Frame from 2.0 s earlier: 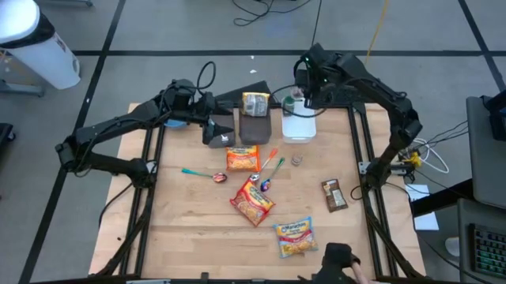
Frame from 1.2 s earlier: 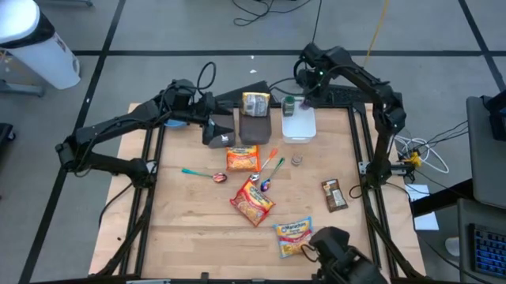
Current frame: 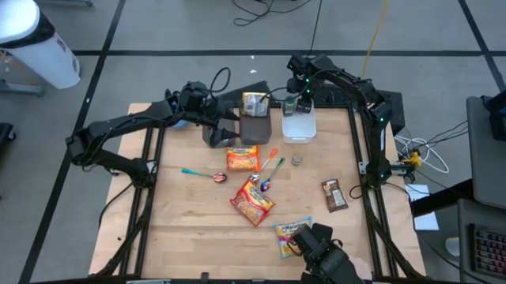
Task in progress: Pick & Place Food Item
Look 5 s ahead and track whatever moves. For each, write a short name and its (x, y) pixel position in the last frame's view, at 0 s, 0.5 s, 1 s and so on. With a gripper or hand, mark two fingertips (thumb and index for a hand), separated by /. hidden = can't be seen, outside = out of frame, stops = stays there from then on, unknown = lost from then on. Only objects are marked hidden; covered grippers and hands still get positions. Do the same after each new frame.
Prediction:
operator's hand: outside outside (341, 261)/(340, 249) (341, 267)/(344, 259) (340, 272)/(347, 267) outside outside outside outside outside outside
robot's left gripper: (240, 120)/(240, 136) (240, 120)/(240, 136) (240, 120)/(239, 136) (240, 119)/(239, 135) (220, 121)/(220, 139) (210, 137)/(210, 153) (207, 138)/(207, 152) (205, 132)/(206, 147) (207, 151)/(210, 164) (209, 170)/(215, 186) (216, 172)/(224, 188)
robot's right gripper: (304, 107)/(306, 99) (303, 107)/(305, 97) (303, 106)/(305, 95) (306, 97)/(309, 84) (290, 89)/(297, 77) (291, 132)/(294, 120) (292, 162)/(293, 148) (287, 168)/(288, 155) (280, 164)/(282, 150) (280, 163)/(282, 150) (281, 172)/(281, 159)

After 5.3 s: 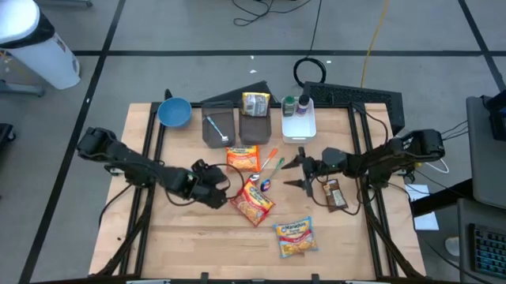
robot's left gripper: (219, 172)/(228, 187) (221, 181)/(231, 194) (220, 177)/(231, 190) (217, 171)/(227, 184) (214, 170)/(223, 181) (217, 173)/(221, 178) (219, 176)/(220, 176) (223, 172)/(223, 172) (221, 165)/(222, 165) (220, 169)/(220, 170) (224, 176)/(224, 177)
robot's right gripper: (283, 182)/(281, 169) (285, 192)/(282, 179) (290, 194)/(287, 181) (291, 194)/(288, 180) (291, 193)/(288, 180) (291, 193)/(288, 180) (291, 193)/(287, 180) (289, 189)/(287, 175) (287, 190)/(284, 176) (272, 188)/(269, 173) (254, 189)/(251, 175)

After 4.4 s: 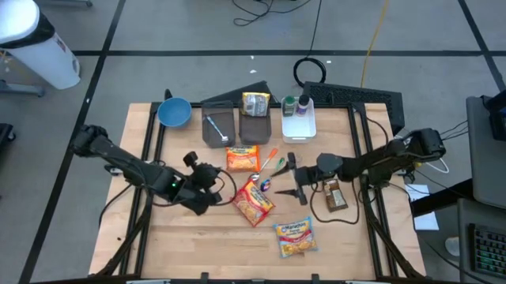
teal-handled spoon: (202, 180) (205, 179) (209, 179) (218, 181) (221, 180) (221, 178) (220, 175) (217, 172) (216, 169) stops
robot's left gripper: (221, 169)/(221, 169) (223, 174)/(223, 175) (227, 177)/(227, 178) (227, 182)/(227, 182) (228, 180)/(228, 180) (229, 178)/(228, 178) (229, 174)/(229, 177) (231, 163)/(229, 176) (225, 159)/(224, 174) (227, 152)/(227, 167) (227, 157)/(226, 172)
robot's right gripper: (274, 192)/(270, 177) (259, 189)/(255, 175) (240, 193)/(236, 179) (232, 186)/(229, 172) (231, 182)/(229, 172) (230, 176)/(230, 175) stops

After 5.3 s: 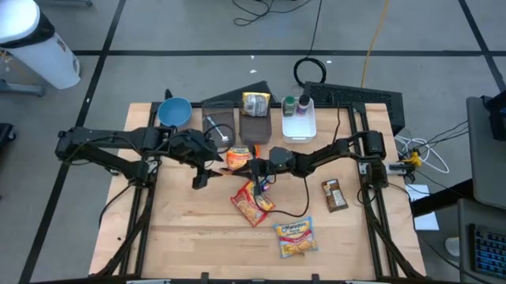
teal-handled spoon: (214, 168) (213, 168) (213, 168) (213, 168) (213, 168) (213, 168) (205, 161) (203, 140) hidden hidden hidden
robot's left gripper: (224, 160)/(223, 174) (227, 163)/(227, 176) (227, 166)/(226, 177) (227, 170)/(226, 173) (226, 172)/(226, 173) (224, 173)/(224, 174) (218, 169)/(218, 170) (208, 136)/(208, 137) (212, 127)/(212, 127) (213, 119)/(213, 119) (215, 123)/(215, 124)
robot's right gripper: (232, 173)/(232, 173) (231, 173)/(231, 173) (231, 174)/(231, 174) (231, 173)/(231, 173) (231, 173)/(231, 173) (231, 176)/(231, 171) (231, 175)/(231, 161) (231, 172)/(232, 157) (232, 178)/(233, 164) (249, 178)/(252, 165) (261, 170)/(266, 158)

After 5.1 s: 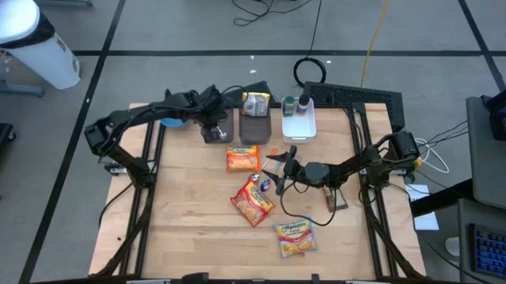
robot's left gripper: (216, 124)/(216, 124) (222, 128)/(222, 129) (223, 131)/(223, 132) (223, 134)/(224, 136) (223, 133)/(224, 139) (222, 130)/(225, 138) (226, 120)/(228, 129) (228, 124)/(230, 132) (219, 152)/(219, 161) (214, 164)/(212, 173) (215, 163)/(213, 172)
robot's right gripper: (261, 170)/(266, 157) (261, 169)/(266, 157) (261, 169)/(266, 157) (261, 169)/(266, 157) (261, 169)/(266, 157) (261, 169)/(266, 157) (261, 169)/(266, 157) (261, 167)/(266, 155) (261, 165)/(267, 153) (262, 158)/(268, 148) (262, 167)/(268, 157)

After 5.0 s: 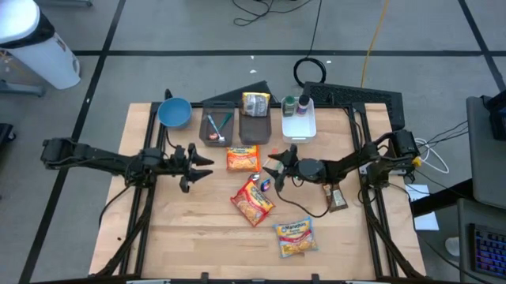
robot's left gripper: (215, 163)/(213, 172) (219, 166)/(220, 175) (222, 160)/(224, 167) (218, 156)/(222, 159) (219, 158)/(223, 160) (225, 159)/(230, 161) (225, 159)/(230, 162) (226, 159)/(230, 161) (228, 160)/(228, 160) (231, 166)/(231, 166) (226, 163)/(226, 163)
robot's right gripper: (262, 167)/(268, 157) (260, 178)/(264, 167) (253, 178)/(256, 166) (250, 181)/(253, 169) (251, 186)/(253, 173) stops

